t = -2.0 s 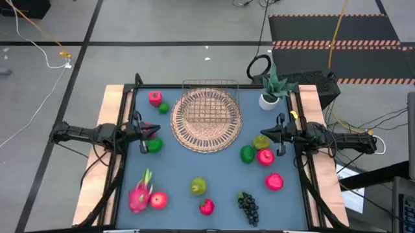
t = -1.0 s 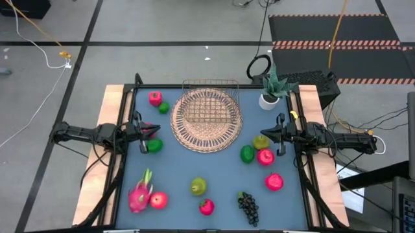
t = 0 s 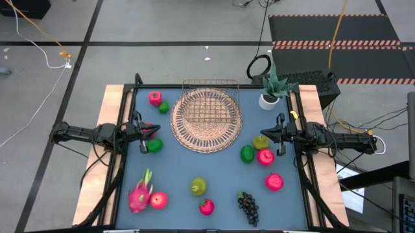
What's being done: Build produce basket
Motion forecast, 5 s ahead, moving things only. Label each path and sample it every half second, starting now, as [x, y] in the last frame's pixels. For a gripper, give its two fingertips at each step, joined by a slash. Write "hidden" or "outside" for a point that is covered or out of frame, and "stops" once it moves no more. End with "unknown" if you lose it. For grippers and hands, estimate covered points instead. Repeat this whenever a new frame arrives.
robot's left gripper: [161, 126]/[161, 128] [161, 126]/[161, 128] [161, 126]/[161, 128] [159, 124]/[159, 126] [152, 107]/[152, 108] [145, 92]/[152, 96] [147, 87]/[161, 93] [145, 92]/[160, 95] [149, 93]/[162, 96] [149, 96]/[160, 98] [150, 96]/[161, 99]
robot's right gripper: [261, 133]/[261, 133] [261, 133]/[261, 133] [261, 133]/[261, 133] [263, 130]/[263, 130] [262, 118]/[262, 118] [256, 116]/[260, 111] [254, 116]/[260, 111] [250, 122]/[256, 113] [250, 118]/[257, 111] [250, 118]/[256, 112] [249, 120]/[253, 115]

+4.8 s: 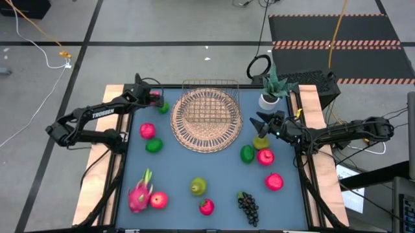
red bell pepper: [155, 98] [156, 99] [158, 99] [161, 99] [166, 96] [184, 82] [199, 90] [202, 98] [199, 102] stops
robot's left gripper: [149, 97]/[160, 99] [150, 95]/[160, 99] [150, 95]/[160, 99] [154, 95]/[164, 98] [161, 92]/[171, 97] [180, 76]/[188, 86] [196, 86]/[203, 95] [199, 94]/[205, 104] [195, 86]/[202, 98] [174, 80]/[183, 92] [161, 92]/[170, 100]
robot's right gripper: [250, 118]/[256, 113] [248, 124]/[252, 118] [246, 129]/[251, 122] [248, 128]/[255, 122] [247, 128]/[249, 121] [247, 127]/[250, 120] [247, 127]/[250, 120] [247, 127]/[251, 119] [247, 126]/[251, 118] stops

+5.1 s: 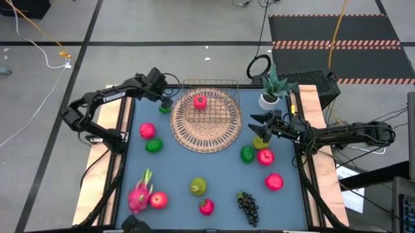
small green lime: [165, 108] hidden hidden [167, 93] hidden hidden hidden hidden [203, 114] stops
robot's left gripper: [160, 94]/[169, 102] [159, 100]/[168, 108] [160, 102]/[167, 107] [163, 96]/[168, 100] [189, 75]/[193, 80] [200, 101]/[204, 107] [197, 108]/[201, 114] [195, 103]/[200, 113] [175, 93]/[182, 102] [153, 113]/[162, 119] [141, 119]/[157, 124]

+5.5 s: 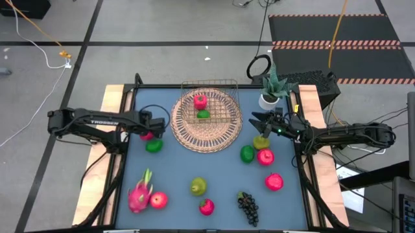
red pomegranate: [147, 132] [148, 131] [150, 127] [169, 105] [189, 96] [209, 88] [216, 98] [218, 102] [217, 103] [214, 104] [213, 105]
robot's left gripper: [139, 128]/[155, 132] [144, 129]/[157, 133] [147, 122]/[159, 128] [163, 96]/[174, 105] [189, 90]/[198, 101] [208, 82]/[216, 93] [215, 93]/[223, 103] [214, 97]/[221, 107] [214, 96]/[222, 107] [213, 87]/[221, 101] [185, 90]/[195, 105]

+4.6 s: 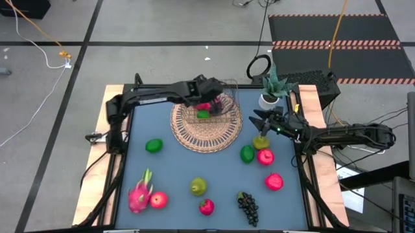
green avocado: [154, 146] [154, 146] [154, 146] [154, 146] [155, 146] [159, 143] [165, 132] [177, 112] [193, 100] [198, 106] [198, 112]
robot's left gripper: [210, 86]/[218, 100] [175, 93]/[186, 106] [155, 131]/[162, 145] [142, 139]/[149, 153] [150, 140]/[156, 153] [154, 142]/[158, 150] [163, 133]/[167, 142] [173, 104]/[178, 114] [192, 99]/[197, 108] [191, 108]/[195, 116] [191, 108]/[196, 119]

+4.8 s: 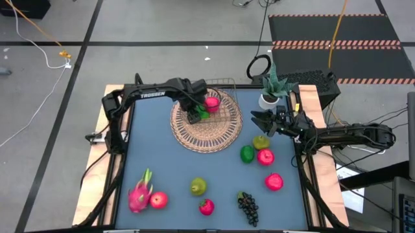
small green lime: [204, 115] [210, 116] stops
robot's left gripper: [190, 109]/[194, 118] [191, 106]/[195, 119] [193, 104]/[197, 116] [194, 95]/[199, 105] [194, 112]/[196, 122] [191, 120]/[193, 131] [190, 122]/[192, 133] [190, 123]/[192, 134] [189, 128]/[191, 139] [187, 121]/[190, 131] [180, 114]/[185, 123]
robot's right gripper: [252, 117]/[251, 112] [251, 118]/[251, 112] [251, 118]/[251, 112] [249, 121]/[250, 113] [242, 126]/[246, 116] [240, 127]/[248, 118] [234, 133]/[242, 125] [237, 139]/[246, 129] [248, 133]/[257, 123] [244, 131]/[253, 122] [243, 132]/[250, 127]

